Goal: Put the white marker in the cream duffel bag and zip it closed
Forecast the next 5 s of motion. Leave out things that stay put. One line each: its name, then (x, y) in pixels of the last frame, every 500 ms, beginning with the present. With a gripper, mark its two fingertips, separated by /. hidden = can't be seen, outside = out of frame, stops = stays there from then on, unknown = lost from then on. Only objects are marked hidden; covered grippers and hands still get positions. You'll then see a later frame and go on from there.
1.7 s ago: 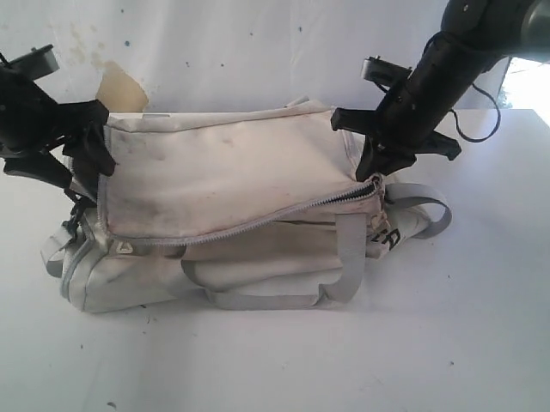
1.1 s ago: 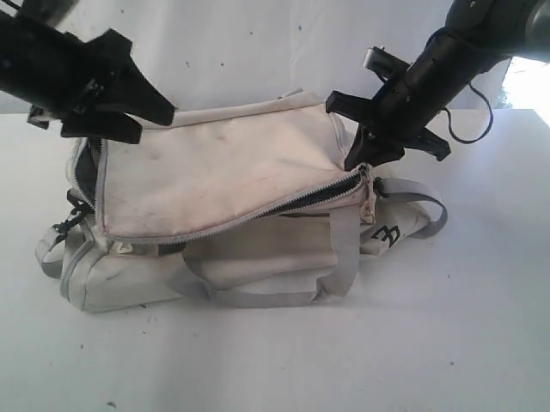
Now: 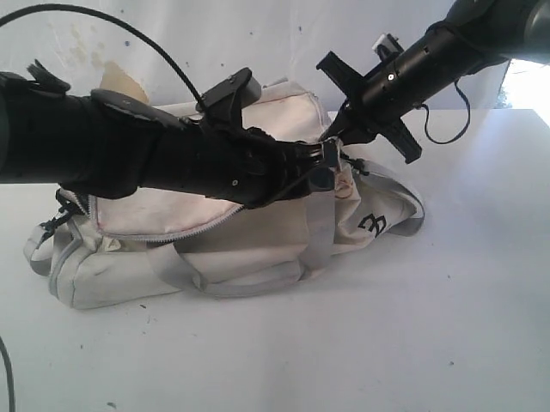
cream duffel bag: (219, 200) (219, 201) (218, 201) (217, 202) (214, 202) (212, 202) (212, 202) (213, 203) (215, 208) (217, 212) (219, 215)
robot's left gripper: (306, 188)/(341, 179) (339, 193)/(372, 183) (334, 199)/(367, 192) (336, 186)/(368, 186) (320, 178)/(358, 177) (328, 188)/(354, 182) (345, 184)/(359, 182) (356, 193)/(360, 193) (353, 210)/(356, 210) (310, 242)/(313, 243) (240, 251)/(244, 253)
robot's right gripper: (319, 142)/(322, 145) (318, 148)/(321, 151) (317, 152)/(320, 155) (317, 153)/(320, 156) (307, 146)/(310, 149) (307, 148)/(310, 151) (307, 149)/(310, 152) (309, 152)/(312, 155) (326, 167)/(329, 169) (331, 172)/(334, 174) (345, 178)/(348, 180)

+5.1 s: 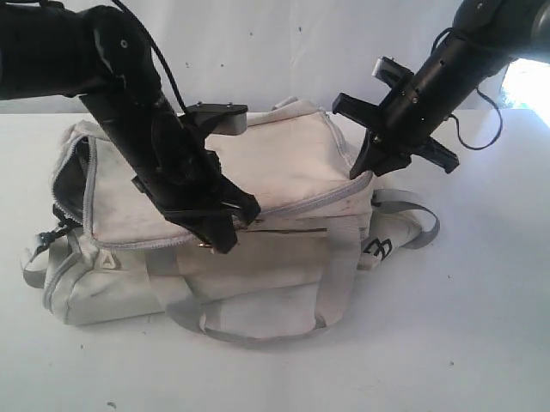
cream duffel bag: (223, 218) (249, 227) (257, 226) (257, 225) (264, 227) (263, 227) (261, 228) (260, 228) (260, 228) (255, 224) (249, 218)
robot's left gripper: (228, 248)/(231, 250) (163, 225)/(167, 227) (104, 225)/(108, 226) (63, 183)/(68, 184) (99, 161)/(104, 161) (124, 188)/(128, 189) (119, 202)/(151, 210) (64, 160)/(118, 152) (76, 157)/(120, 137) (113, 170)/(136, 149) (125, 123)/(128, 117)
robot's right gripper: (356, 180)/(360, 181) (394, 183)/(398, 185) (407, 182)/(411, 184) (410, 187)/(414, 188) (410, 184)/(414, 185) (390, 176)/(438, 182) (378, 156)/(424, 163) (340, 174)/(379, 174) (287, 211)/(317, 194) (221, 254)/(230, 213) (173, 254)/(184, 209)

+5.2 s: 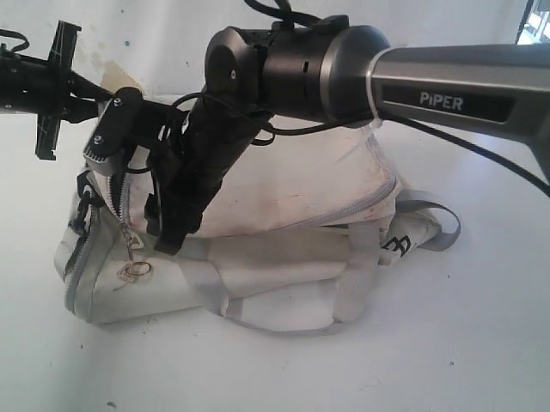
robot's left gripper: (125, 106)/(126, 100) (124, 119)/(126, 114) (118, 135)/(120, 129) (110, 140)/(111, 135) (112, 148)/(113, 142) (119, 144)/(119, 138) (107, 152)/(116, 107) (58, 132)/(71, 101) (58, 183)/(71, 161) (66, 239)/(80, 225) (114, 241)/(127, 237)
robot's right gripper: (152, 237)/(166, 194) (184, 248)/(207, 228) (146, 263)/(161, 214) (159, 291)/(171, 238) (174, 258)/(174, 256) (176, 221)/(176, 219) (177, 224)/(178, 223) (177, 225)/(178, 223) (174, 223)/(175, 221) stops

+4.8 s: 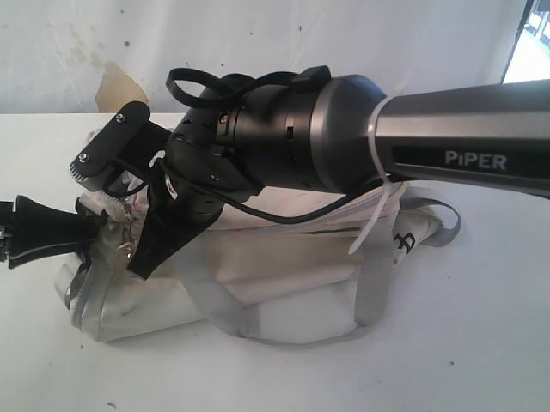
cream duffel bag: (249, 223) (249, 223) (248, 223) (247, 223) (247, 223) (247, 223) (247, 223) (246, 221) (239, 218) (235, 217) (234, 219)
robot's left gripper: (87, 243)/(100, 234) (116, 242)/(132, 239) (126, 233)/(139, 228) (135, 234)/(147, 229) (150, 244)/(151, 244) (127, 227)/(127, 226) (117, 213)/(118, 211) (106, 182)/(106, 180) (92, 148)/(92, 146) (79, 133)/(79, 131) (63, 137)/(62, 135)
robot's right gripper: (173, 222)/(174, 220) (172, 221)/(173, 220) (172, 221)/(173, 220) (170, 220)/(171, 219) (169, 219)/(170, 218) (169, 219)/(170, 218) (169, 219)/(170, 218) (168, 216)/(169, 214) (162, 208)/(163, 207) (163, 210)/(164, 208) (160, 212)/(161, 211)

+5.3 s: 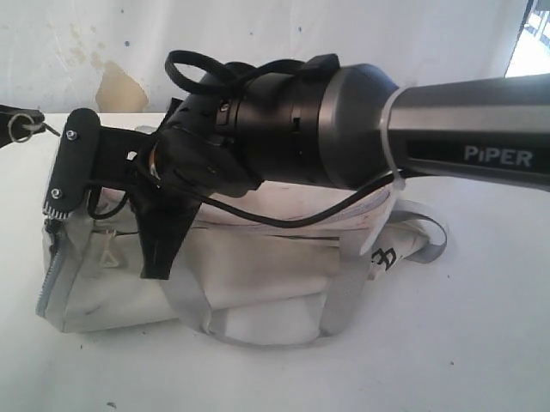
robot's left gripper: (41, 121)/(41, 119) (10, 90)/(10, 89) (12, 91)/(15, 79) (8, 99)/(20, 62) outside outside outside outside outside outside outside
robot's right gripper: (155, 214)/(155, 212) (173, 225)/(173, 223) (205, 205)/(205, 204) (194, 231)/(223, 187) (205, 237)/(245, 198) (263, 222)/(276, 217) (359, 195)/(359, 195) (467, 202)/(467, 202) (506, 208)/(506, 208) (518, 180)/(518, 180) outside

